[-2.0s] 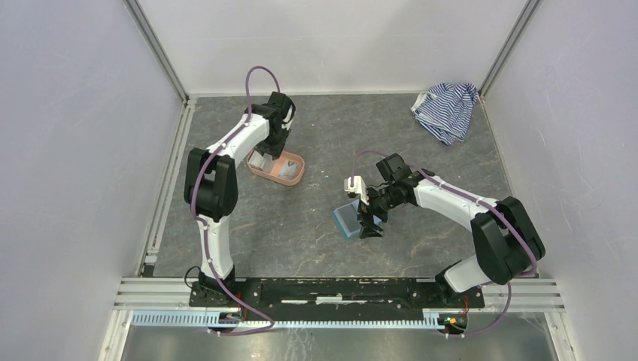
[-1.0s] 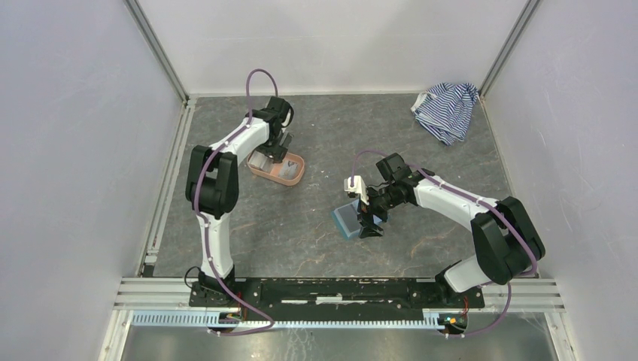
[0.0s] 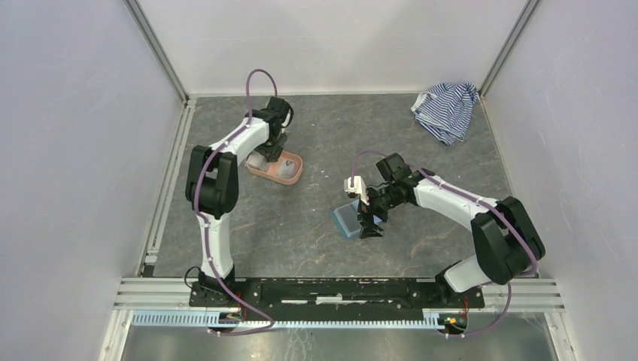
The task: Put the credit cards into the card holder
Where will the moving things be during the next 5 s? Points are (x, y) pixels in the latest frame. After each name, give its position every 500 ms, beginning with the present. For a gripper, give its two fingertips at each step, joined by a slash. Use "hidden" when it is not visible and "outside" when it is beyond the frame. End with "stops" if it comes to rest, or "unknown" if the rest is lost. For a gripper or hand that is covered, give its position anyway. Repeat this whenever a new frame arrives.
silver credit card: (259, 160) (259, 160) (259, 160) (259, 160) (260, 159) (261, 158) (271, 159) (325, 180) (349, 186) (354, 192) (356, 195)
robot's left gripper: (251, 153)/(267, 161) (253, 153)/(265, 158) (256, 154)/(265, 157) (260, 155)/(263, 156) (264, 157)/(264, 157) (269, 159)/(269, 159) (277, 148)/(277, 148) (327, 182)/(327, 182) (347, 185)/(347, 185) (352, 191)/(352, 191) (354, 194)/(354, 194)
robot's right gripper: (360, 236)/(358, 212) (360, 236)/(358, 212) (360, 236)/(358, 212) (360, 236)/(358, 212) (360, 236)/(358, 212) (360, 236)/(358, 212) (360, 236)/(358, 212) (362, 208)/(364, 184) (361, 207)/(362, 189) (361, 203)/(361, 191) (362, 197)/(362, 191)

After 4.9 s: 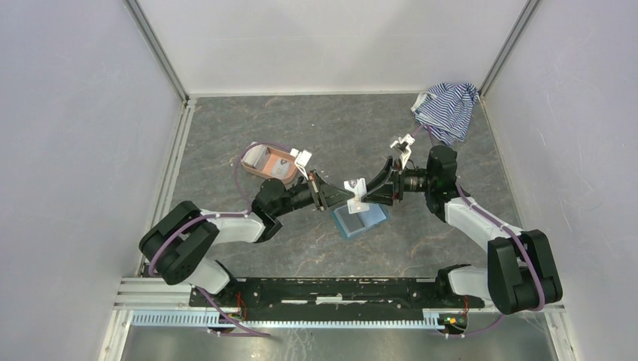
silver credit card: (356, 195) (357, 195) (357, 198) (361, 203) (363, 206) (364, 208) stops
robot's left gripper: (354, 193)/(354, 193) (354, 193)/(354, 193) (345, 193)/(354, 196) (321, 199)/(334, 201) (338, 214)/(344, 214) (346, 221)/(350, 221) stops
robot's right gripper: (362, 198)/(362, 191) (362, 195)/(362, 195) (362, 198)/(362, 198) (365, 204)/(365, 204) (368, 207)/(368, 207) (369, 207)/(369, 207) stops

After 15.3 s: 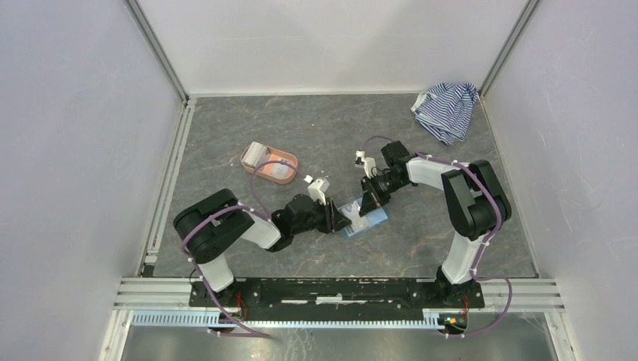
silver credit card: (355, 216) (352, 219) (349, 221) (345, 225) (341, 229) stops
blue card holder: (361, 216) (360, 218) (358, 220) (353, 223) stops
robot's left gripper: (347, 220)/(351, 221) (339, 213)/(345, 214) (327, 217)/(333, 219) (324, 220)/(330, 222) (322, 227)/(326, 227) (327, 238)/(327, 238) (328, 237)/(328, 237) (331, 236)/(331, 236) (327, 236)/(327, 236) (319, 227)/(326, 227) (312, 212)/(326, 212)
robot's right gripper: (360, 214)/(360, 214) (357, 216)/(359, 215) (355, 218)/(359, 214) (349, 225)/(353, 219) (346, 224)/(349, 212) (351, 214)/(351, 214) (350, 218)/(350, 218) (348, 221)/(348, 221) (349, 216)/(349, 216) (348, 216)/(348, 215) (348, 224)/(348, 223)

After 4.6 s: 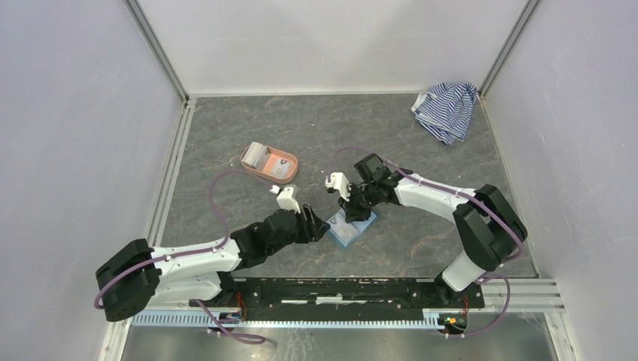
robot's left gripper: (316, 225)/(328, 224) (308, 218)/(322, 218) (311, 227)/(320, 226) (316, 229)/(324, 228) (285, 178)/(307, 175) (265, 143)/(291, 147) (243, 149)/(266, 155) (243, 153)/(264, 161) (242, 153)/(262, 161) (241, 153)/(260, 160) (244, 151)/(258, 157)
robot's right gripper: (346, 221)/(346, 220) (348, 223)/(348, 222) (350, 218)/(351, 218) (346, 225)/(346, 224) (350, 207)/(351, 206) (356, 194)/(358, 181) (354, 211)/(354, 195) (354, 215)/(354, 200) stops

